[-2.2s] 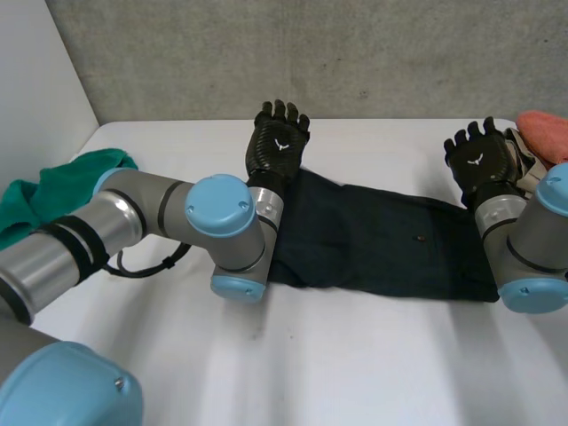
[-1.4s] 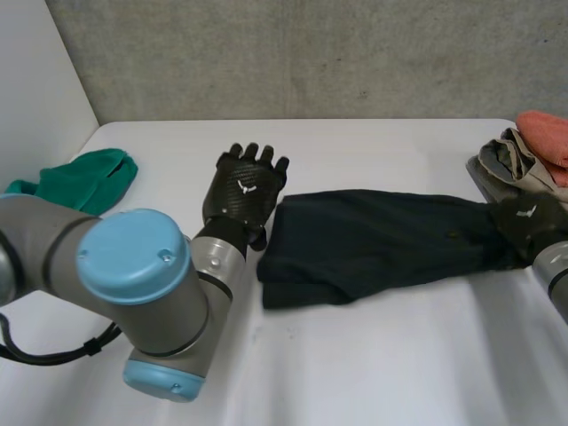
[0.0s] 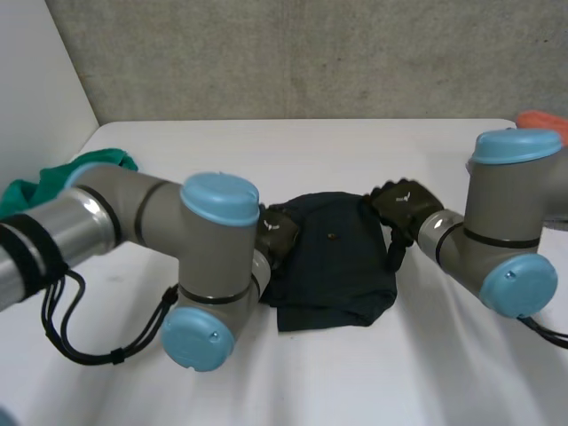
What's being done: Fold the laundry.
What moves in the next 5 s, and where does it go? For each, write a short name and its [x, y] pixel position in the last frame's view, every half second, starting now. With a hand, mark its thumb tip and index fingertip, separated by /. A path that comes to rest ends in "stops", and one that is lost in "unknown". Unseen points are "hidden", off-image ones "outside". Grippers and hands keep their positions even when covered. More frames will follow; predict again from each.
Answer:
dark navy shorts: [323, 259] [323, 259] [318, 252] [346, 179] [530, 73] [535, 121] [537, 140] stops
green towel: [60, 201] [60, 201] [60, 201] [60, 201] [60, 201] [60, 201] [60, 201] [60, 201] [127, 203] [238, 205] [297, 244]
left robot hand: [271, 277]/[295, 217] [288, 263]/[326, 170] [282, 261]/[319, 170] [291, 250]/[327, 158] [318, 246]/[365, 143] [325, 262]/[376, 160] [337, 251]/[396, 132] [181, 202]/[209, 103] [137, 182]/[144, 116] [245, 191]/[256, 147] [244, 230]/[263, 158]
right robot hand: [392, 268]/[364, 201] [360, 318]/[327, 241] [350, 295]/[315, 224] [368, 191]/[348, 135] [566, 93]/[555, 49] outside outside [424, 227]/[387, 137] [430, 244]/[395, 156] [441, 271]/[407, 190] [454, 261]/[418, 181]

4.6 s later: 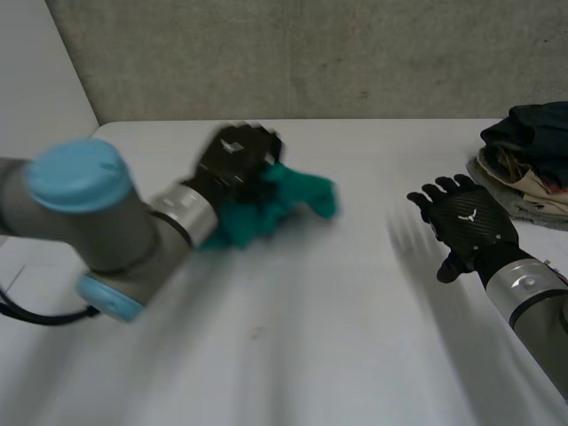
green towel: [260, 206] [306, 253] [306, 253] [308, 248] [297, 228] [304, 251] [309, 247] [312, 252] [308, 280] [306, 268] [314, 237]
left robot hand: [266, 193]/[279, 153] [238, 240]/[259, 160] [228, 302]/[243, 245] [236, 278]/[248, 235] [220, 183]/[231, 146] [215, 216]/[227, 170] [197, 304]/[208, 228] [242, 293]/[249, 254] [217, 264]/[224, 231] [214, 251]/[226, 216] [189, 218]/[208, 177]
right robot hand: [443, 277]/[410, 196] [456, 257]/[420, 177] [386, 272]/[337, 223] [371, 247]/[343, 216] [393, 202]/[367, 171] [394, 231]/[370, 202] [377, 213]/[359, 182] [374, 231]/[353, 197] [426, 309]/[389, 239] [421, 306]/[401, 266] [490, 227]/[455, 191]

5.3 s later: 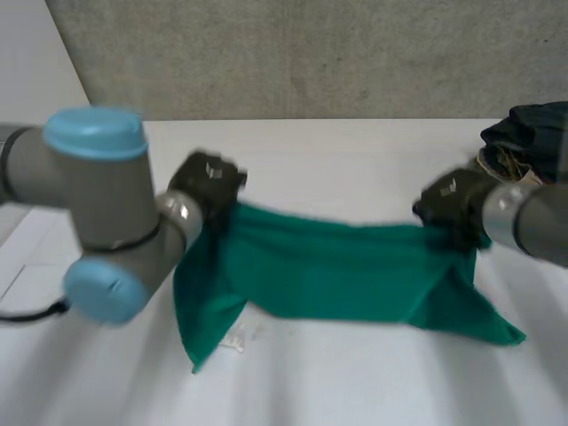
green towel: [335, 277] [342, 106] [311, 240] [311, 245] [312, 251] [313, 255] [319, 250] [334, 269] [331, 140] [325, 135] [326, 255]
left robot hand: [224, 224]/[240, 191] [217, 153]/[233, 115] [227, 291]/[255, 224] [212, 279]/[243, 221] [197, 266]/[232, 219] [193, 253]/[227, 215] [192, 222]/[210, 191] [176, 241]/[189, 212] [160, 152]/[170, 116] [158, 147]/[170, 108] [168, 241]/[183, 202]
right robot hand: [454, 241]/[419, 215] [431, 144]/[408, 108] [440, 270]/[415, 233] [438, 275]/[414, 239] [436, 281]/[413, 245] [434, 286]/[412, 251] [437, 278]/[416, 244] [464, 281]/[435, 251] [482, 167]/[460, 126] [470, 168]/[449, 113] [451, 274]/[423, 216]

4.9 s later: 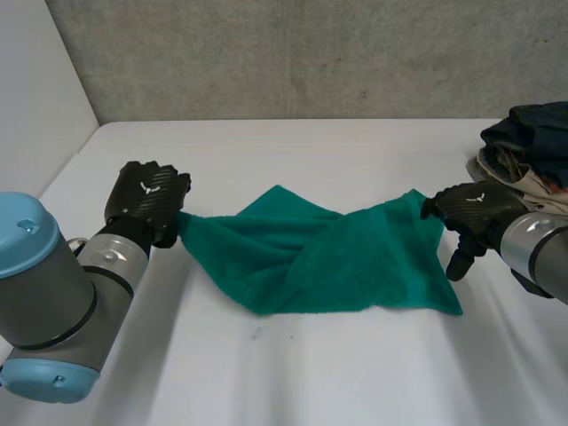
green towel: [327, 256] [325, 251] [324, 210] [338, 237] [337, 247] [331, 245] [331, 245] [332, 244] [329, 190] [324, 121] [319, 53]
left robot hand: [169, 241]/[184, 202] [167, 239]/[181, 201] [114, 183]/[128, 144] [151, 180]/[162, 147] [171, 213]/[183, 181] [178, 247]/[190, 213] [172, 244]/[185, 209] [172, 245]/[184, 209] [161, 194]/[171, 158] [146, 131]/[155, 95] [132, 67]/[138, 31]
right robot hand: [453, 275]/[423, 214] [443, 267]/[423, 224] [510, 215]/[483, 178] [503, 211]/[473, 181] [469, 239]/[440, 209] [439, 269]/[412, 236] [463, 289]/[445, 248] [471, 277]/[457, 251] [480, 209]/[468, 183] [489, 129]/[479, 98] [499, 49]/[490, 13]

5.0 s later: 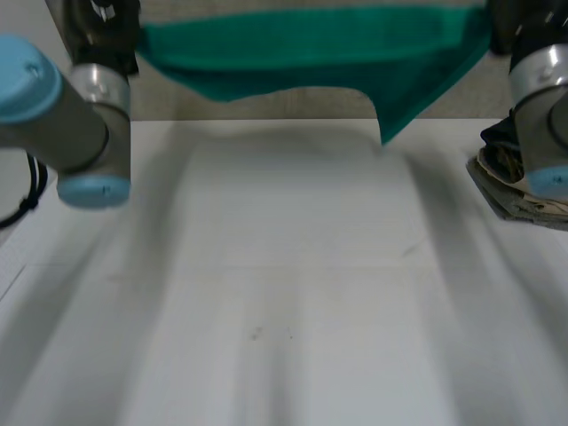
green towel: [319, 53] [306, 220] [321, 277] [318, 256] [318, 256] [318, 255] [331, 256] [369, 267] [300, 268] [307, 269] [300, 272]
left robot hand: [132, 67]/[138, 31] [151, 261]/[165, 227] [149, 288]/[165, 259] [179, 233]/[191, 200] [176, 231]/[195, 173] [171, 250]/[190, 171] [175, 257]/[193, 176] [169, 254]/[187, 170] [171, 248]/[191, 159] [223, 242]/[251, 153] [217, 246]/[240, 156]
right robot hand: [499, 49]/[490, 13] [464, 254]/[438, 222] [515, 308]/[477, 275] [465, 227]/[443, 193] [462, 231]/[432, 165] [484, 282]/[460, 218] [494, 279]/[476, 244] outside [267, 309]/[219, 263] [351, 275]/[313, 215] [355, 275]/[318, 222]

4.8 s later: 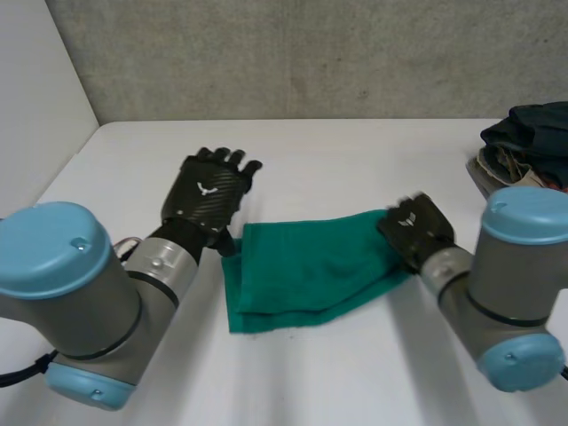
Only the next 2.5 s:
green towel: [318, 270] [273, 275] [271, 279] [267, 276] [315, 209] [376, 127]
left robot hand: [230, 252]/[259, 165] [198, 237]/[212, 143] [227, 306]/[234, 229] [245, 267]/[271, 182] [247, 241]/[279, 148] [246, 226]/[279, 125]
right robot hand: [405, 266]/[381, 228] [280, 288]/[224, 214] [326, 292]/[292, 224] [309, 330]/[266, 259] [345, 248]/[308, 182] [398, 134]/[372, 76]

